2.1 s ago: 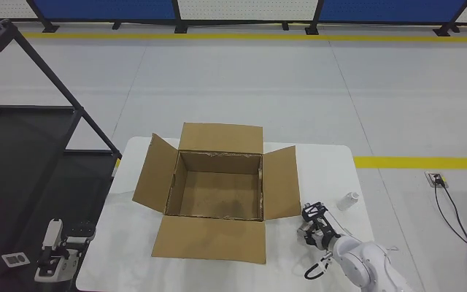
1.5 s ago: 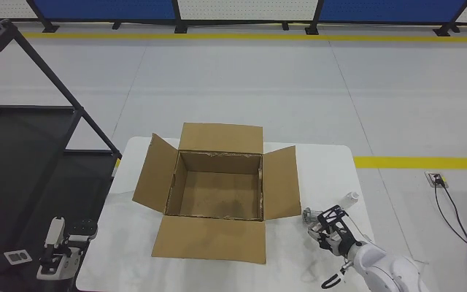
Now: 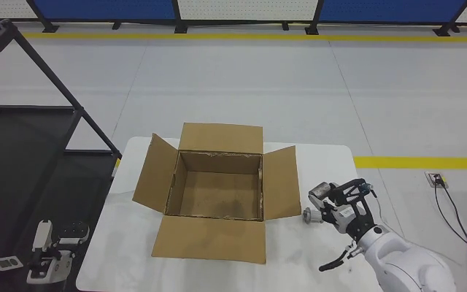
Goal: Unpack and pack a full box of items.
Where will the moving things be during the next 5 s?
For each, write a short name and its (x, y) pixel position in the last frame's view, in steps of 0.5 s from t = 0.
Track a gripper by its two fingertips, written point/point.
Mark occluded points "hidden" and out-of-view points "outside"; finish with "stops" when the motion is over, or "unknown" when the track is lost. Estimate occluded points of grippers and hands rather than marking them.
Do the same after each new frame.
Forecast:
metal cylinder: (320, 191) (270, 179) (228, 170) (216, 179) (218, 188) hidden hidden hidden hidden (218, 197) (218, 197)
robot's left gripper: (78, 225)/(42, 224) (77, 220)/(43, 218) (70, 231)/(32, 232) stops
robot's right gripper: (310, 196)/(326, 188) (282, 182)/(298, 172) (215, 179)/(228, 166) (212, 181)/(224, 168) (214, 195)/(224, 182) (219, 201)/(228, 188) (219, 201)/(228, 188) (212, 211)/(234, 180) (201, 201)/(224, 170) (199, 200)/(229, 162) (279, 216)/(333, 196)

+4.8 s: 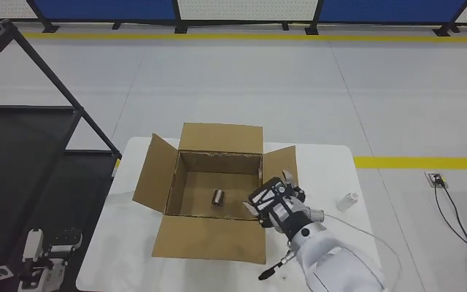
flanged metal bearing: (313, 215) (313, 215) (314, 221) (313, 221) (313, 219) (335, 204) (302, 169) (224, 169) hidden hidden hidden
robot's right gripper: (242, 206)/(288, 172) (307, 243)/(359, 238) (302, 234)/(342, 233) (296, 227)/(332, 226) (305, 223)/(322, 223) (325, 209)/(346, 211) (292, 179)/(316, 174) (215, 180)/(229, 166) (226, 199)/(236, 185) (230, 202)/(241, 189) (230, 201)/(241, 187)

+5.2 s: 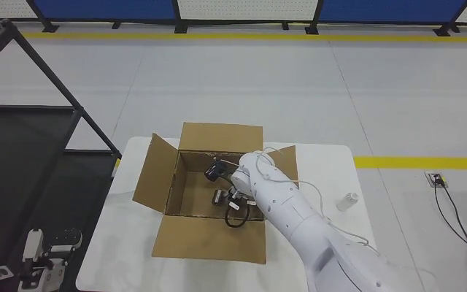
small white bottle: (347, 201) (347, 201) (347, 201) (347, 201) (347, 201) (347, 201) (347, 198) (344, 190) (290, 158) hidden hidden
robot's right gripper: (229, 203)/(243, 185) (220, 204)/(243, 175) (207, 188)/(233, 158) (272, 183)/(322, 170) (333, 204)/(378, 219) (332, 196)/(375, 209) (333, 193)/(363, 202) (341, 183)/(350, 186) (283, 155)/(293, 152) (211, 170)/(217, 164) (195, 178)/(201, 172)

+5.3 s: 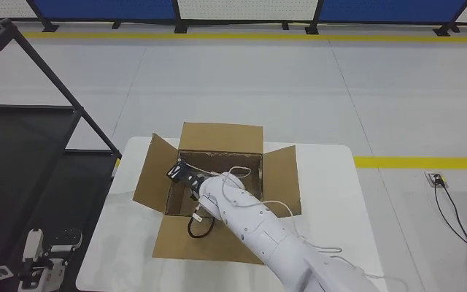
robot's left gripper: (70, 231)/(32, 233) (70, 231)/(32, 233) (70, 231)/(32, 233) (70, 231)/(32, 233) (70, 231)/(32, 233) (70, 231)/(33, 233) (101, 203)/(90, 197) (142, 197)/(143, 194) (129, 195)/(125, 196) (121, 198)/(118, 191) (156, 198)/(159, 194)
robot's right gripper: (194, 189)/(200, 182) (190, 196)/(204, 180) (179, 193)/(200, 171) (173, 185)/(201, 155) (167, 193)/(195, 156) (169, 195)/(198, 157) (190, 187)/(223, 150) (276, 172)/(314, 158) (289, 171)/(322, 165) (275, 181)/(302, 174) (260, 186)/(280, 170)

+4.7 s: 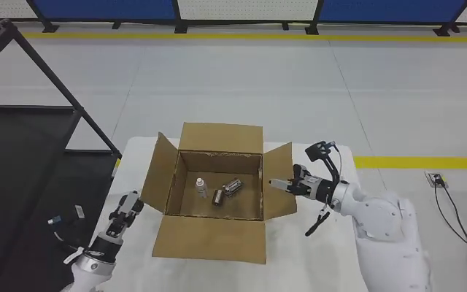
robot's left gripper: (134, 198)/(134, 194) (171, 197)/(179, 193) (181, 195)/(191, 188) (189, 198)/(201, 187) (194, 201)/(209, 188) (194, 201)/(208, 188) (189, 195)/(198, 182) (159, 206)/(153, 203) (146, 219)/(133, 213) (151, 229)/(142, 221) (161, 254)/(158, 247)
robot's right gripper: (270, 183)/(294, 172) (252, 179)/(269, 166) (242, 179)/(257, 170) (227, 177)/(247, 172) (218, 184)/(241, 172) (215, 188)/(241, 175) (216, 177)/(240, 166) (235, 142)/(259, 140) (243, 134)/(269, 135) (245, 136)/(271, 142) (241, 137)/(262, 143)

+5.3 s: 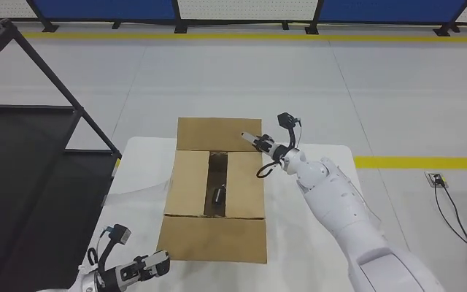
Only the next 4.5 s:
robot's left gripper: (167, 260)/(165, 254) (163, 275)/(161, 271) (167, 247)/(172, 246) (164, 212)/(166, 211) (165, 197)/(174, 193) (166, 190)/(177, 181) (170, 184)/(188, 175) (173, 181)/(193, 171) (153, 175)/(160, 157) (131, 188)/(126, 166)
robot's right gripper: (242, 135)/(261, 141) (241, 133)/(260, 137) (242, 130)/(261, 133) (239, 127)/(256, 126) (234, 129)/(253, 129) (232, 132)/(254, 134) (228, 145)/(250, 155) (224, 152)/(243, 168) (230, 157)/(246, 174) (229, 163)/(245, 176)

